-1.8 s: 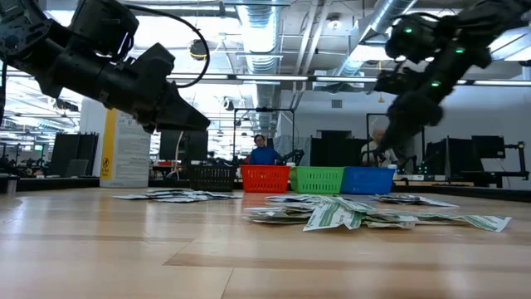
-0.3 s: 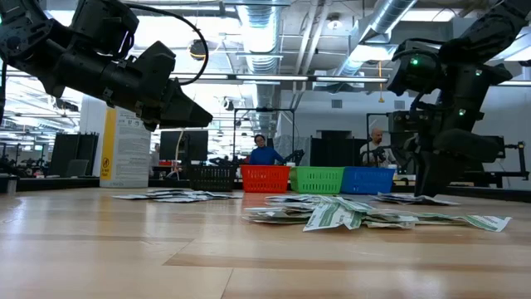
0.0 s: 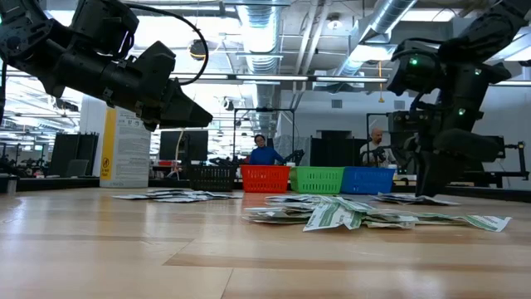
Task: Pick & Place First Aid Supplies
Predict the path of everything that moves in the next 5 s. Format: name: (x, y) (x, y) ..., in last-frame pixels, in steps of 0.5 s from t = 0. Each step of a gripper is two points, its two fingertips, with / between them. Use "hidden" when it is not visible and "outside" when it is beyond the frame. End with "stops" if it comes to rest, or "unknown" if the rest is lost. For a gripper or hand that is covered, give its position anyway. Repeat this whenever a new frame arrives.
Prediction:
robot's right gripper: (423, 201)/(419, 199) (414, 188)/(413, 188) (415, 188)/(412, 187) (407, 185)/(407, 180) (413, 189)/(417, 186) (413, 206)/(417, 202) (412, 204)/(415, 202) (413, 203)/(414, 201) (413, 203)/(414, 202) (416, 199)/(416, 199) (411, 188)/(411, 188)

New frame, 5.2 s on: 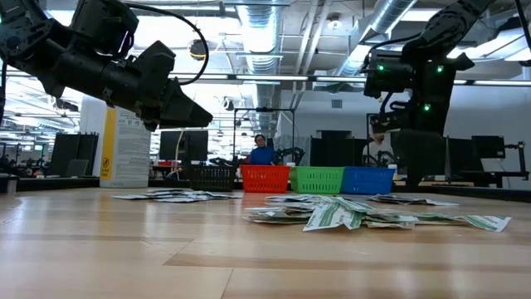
small white and blue packet: (435, 202) (435, 202) (435, 202) (435, 202) (428, 199) (418, 196) (404, 191) (391, 181) (382, 169) (374, 159) (371, 154)
robot's right gripper: (411, 189)/(411, 188) (422, 192)/(418, 189) (424, 192)/(417, 188) (427, 206)/(420, 201) (426, 207)/(423, 205) (426, 207)/(426, 206) (401, 188)/(401, 188) (389, 172)/(389, 172) (381, 162)/(381, 162) (374, 152)/(374, 152) (370, 148)/(370, 148)

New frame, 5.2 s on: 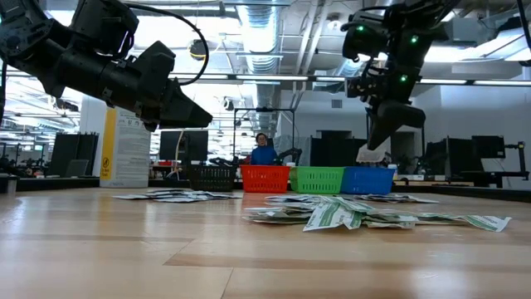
small white and blue packet: (372, 154) (368, 154) (363, 155) (359, 155) (362, 162) hidden hidden hidden hidden hidden hidden
robot's right gripper: (371, 149)/(371, 149) (369, 149)/(369, 149) (360, 148)/(360, 148) (359, 149)/(359, 149) (360, 156)/(360, 156) (360, 156)/(360, 155) (365, 171)/(363, 171) (393, 185)/(392, 184) (403, 187)/(403, 187) (406, 187)/(406, 187) (403, 185)/(399, 184)

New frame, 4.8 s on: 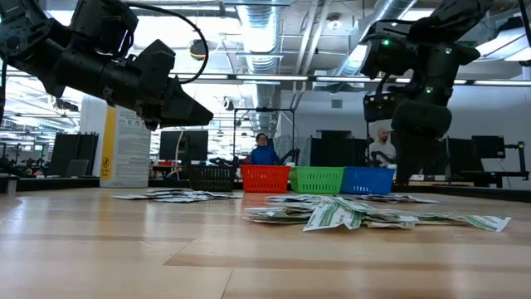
small white and blue packet: (418, 200) (418, 200) (418, 200) (417, 199) (417, 199) (411, 195) (406, 186) (389, 174) (372, 161) (358, 151) hidden
robot's right gripper: (400, 185)/(399, 185) (409, 187)/(401, 183) (420, 198)/(411, 193) (423, 205)/(416, 201) (422, 204)/(417, 201) (417, 196)/(415, 195) (409, 179)/(409, 179) (378, 150)/(377, 150) (355, 140)/(355, 140) (360, 153)/(360, 153) (364, 177)/(364, 176)

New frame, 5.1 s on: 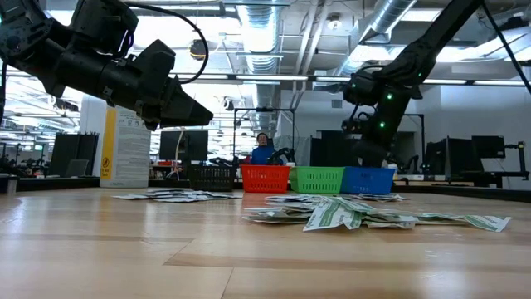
small white and blue packet: (393, 197) (393, 197) (393, 197) (393, 197) (393, 197) (393, 197) (393, 197) (394, 197) (394, 196) (395, 191) (390, 175)
robot's right gripper: (362, 176)/(363, 176) (356, 156)/(358, 154) (368, 139)/(368, 137) (381, 167)/(381, 166) (383, 183)/(383, 182) (385, 191)/(385, 189) (397, 199)/(396, 195) (402, 201)/(402, 198) (405, 202)/(405, 201) (406, 199)/(406, 199) (396, 176)/(396, 176)

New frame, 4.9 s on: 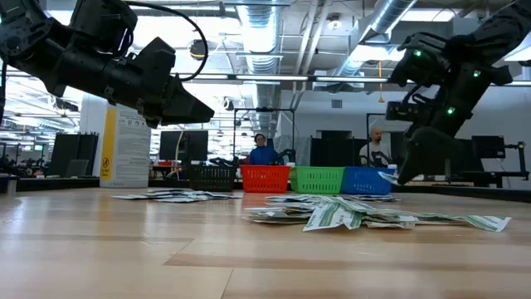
small white and blue packet: (392, 179) (385, 164) (377, 157) (369, 149) (360, 135) (356, 137) (355, 149) hidden hidden hidden hidden
robot's right gripper: (399, 182)/(399, 182) (389, 167)/(389, 167) (382, 161)/(382, 161) (373, 152)/(373, 152) (363, 139)/(363, 139) (356, 134)/(356, 134) (358, 160)/(358, 160) (354, 161)/(358, 160) (343, 143)/(344, 142) (374, 180)/(370, 180) (372, 184)/(366, 181)

